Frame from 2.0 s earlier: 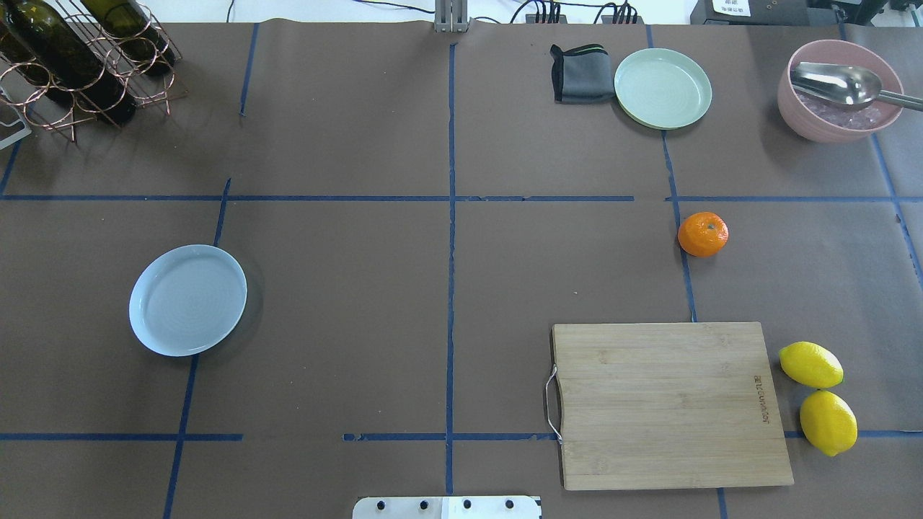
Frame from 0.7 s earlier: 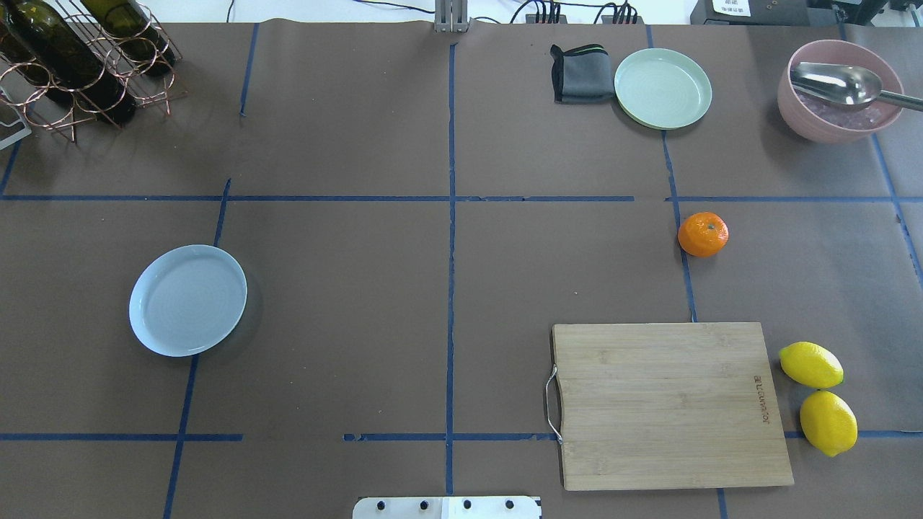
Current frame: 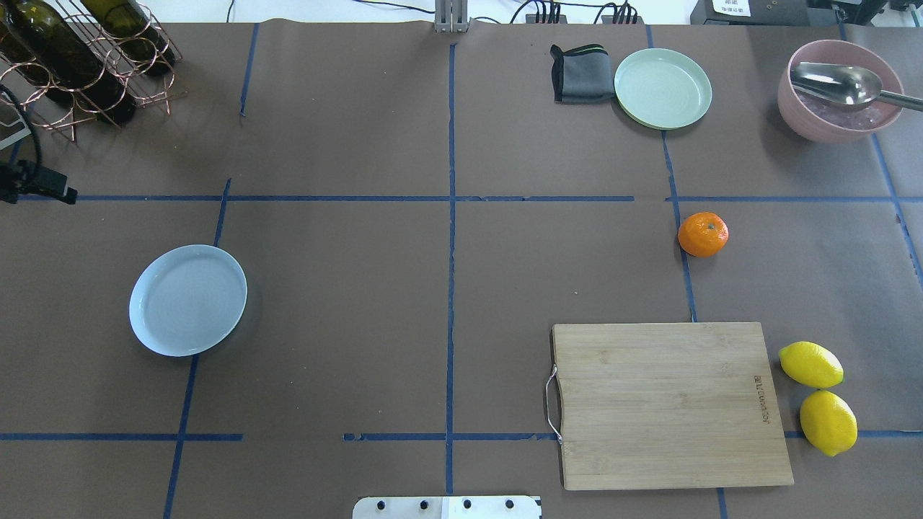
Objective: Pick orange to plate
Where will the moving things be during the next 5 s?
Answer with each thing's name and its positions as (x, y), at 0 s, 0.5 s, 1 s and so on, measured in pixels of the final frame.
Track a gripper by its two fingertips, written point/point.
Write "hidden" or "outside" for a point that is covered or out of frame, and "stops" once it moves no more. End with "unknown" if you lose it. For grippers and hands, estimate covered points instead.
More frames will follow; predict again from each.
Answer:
light blue plate: (187, 300) (187, 300) (187, 300) (187, 300) (187, 300) (187, 300) (184, 287) (175, 257) (165, 227) (282, 199) (388, 219)
robot's left gripper: (17, 196)/(71, 198) (89, 253)/(141, 247) (109, 278)/(161, 273) (113, 298)/(165, 295) (111, 303)/(160, 300) (132, 305)/(148, 305) (135, 306)/(147, 305) (134, 294)/(135, 294) (103, 234)/(104, 234) (206, 184)/(207, 183) (351, 244)/(352, 243)

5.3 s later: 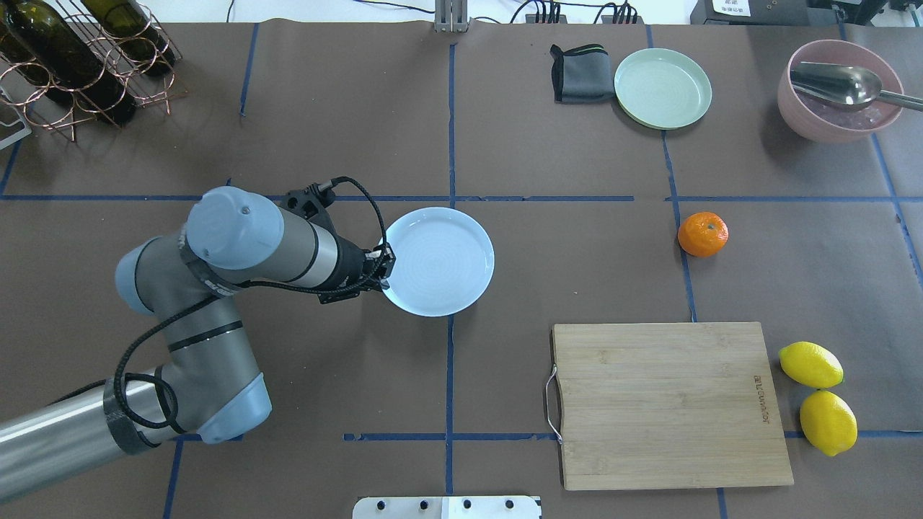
light blue plate: (437, 261) (446, 276) stops
orange: (702, 234) (702, 234) (702, 234) (702, 234) (702, 234) (702, 234) (702, 234) (702, 234) (702, 234) (699, 233) (668, 216)
robot's left gripper: (384, 283)/(385, 283) (398, 299)/(400, 298) (368, 276)/(404, 259) (317, 227)/(369, 213) (281, 215)/(336, 210) (243, 208)/(298, 205) (224, 199)/(280, 195) (219, 195)/(276, 190) (216, 190)/(273, 186) (213, 188)/(270, 183) (170, 155)/(230, 152)
robot's right gripper: outside (920, 148)/outside (883, 152)/outside (785, 163)/(838, 165) (712, 191)/(764, 189) (683, 209)/(734, 203) (678, 226)/(728, 218) (681, 232)/(731, 223) (677, 239)/(726, 229) (678, 238)/(716, 230) (650, 219)/(688, 208)

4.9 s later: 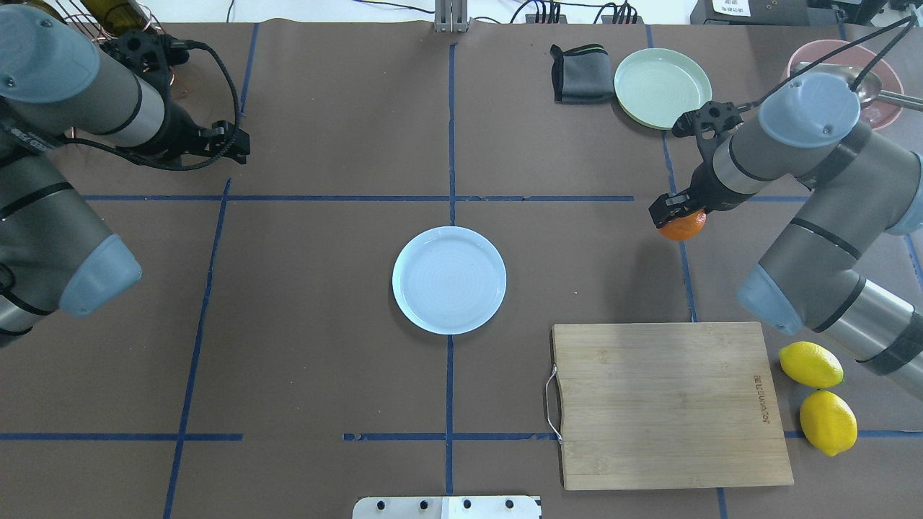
orange: (681, 219) (624, 204) (541, 225) (488, 246) (450, 265) stops
robot's left gripper: (184, 164)/(243, 159) (99, 117)/(165, 125) outside/(68, 117) outside outside outside outside outside outside outside outside
robot's right gripper: (659, 224)/(697, 214) (605, 206)/(644, 196) (516, 227)/(558, 220) (458, 250)/(501, 244) (430, 269)/(471, 260) (420, 275)/(472, 264) (447, 250)/(507, 240) (576, 205)/(639, 192) (721, 164)/(781, 148) (865, 144)/(919, 128) outside

